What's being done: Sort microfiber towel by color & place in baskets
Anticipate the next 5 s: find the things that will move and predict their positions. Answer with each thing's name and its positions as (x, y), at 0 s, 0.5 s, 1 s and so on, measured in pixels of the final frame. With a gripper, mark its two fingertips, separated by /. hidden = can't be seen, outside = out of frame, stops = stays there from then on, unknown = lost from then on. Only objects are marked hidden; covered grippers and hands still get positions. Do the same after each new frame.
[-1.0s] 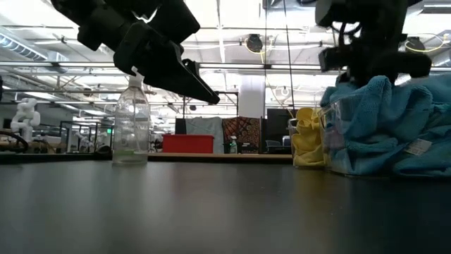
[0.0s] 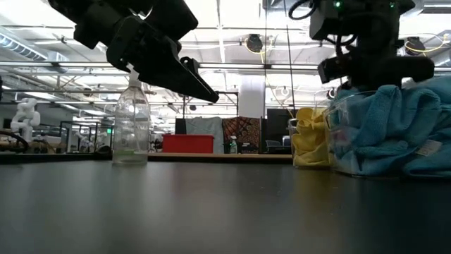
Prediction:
blue microfiber towel: (371, 109) (369, 105) (367, 101) (365, 97) (370, 101) (373, 104) (371, 99) (369, 95) stops
robot's left gripper: (217, 99)/(206, 95) (216, 99)/(205, 94) (220, 93)/(211, 89) (235, 68)/(230, 61) (235, 69)/(231, 62) (235, 69)/(231, 62) (235, 70)/(231, 63) (235, 70)/(231, 63) (234, 71)/(230, 67) (200, 57)/(193, 54) (155, 43)/(145, 36)
robot's right gripper: (374, 137)/(369, 137) (372, 91)/(361, 97) (365, 70)/(355, 78) (375, 97)/(374, 97) (385, 145)/(384, 145) (384, 116)/(378, 118) (385, 68)/(373, 77) (341, 32)/(331, 46) (322, 2)/(311, 17) outside outside/(363, 5)

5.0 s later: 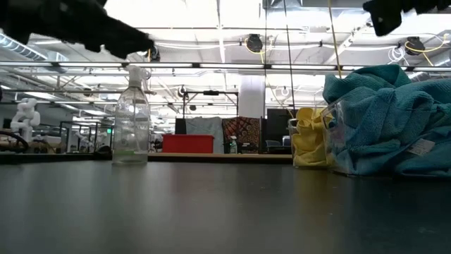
robot's left gripper: (155, 43)/(145, 36) (133, 52)/(121, 43) (126, 52)/(115, 44) (122, 63)/(111, 56) (121, 69)/(110, 62) (123, 65)/(112, 58) stops
robot's right gripper: outside/(363, 5) (384, 10)/(365, 24) (384, 16)/(370, 24) (377, 34)/(367, 39) (370, 47)/(362, 52) stops

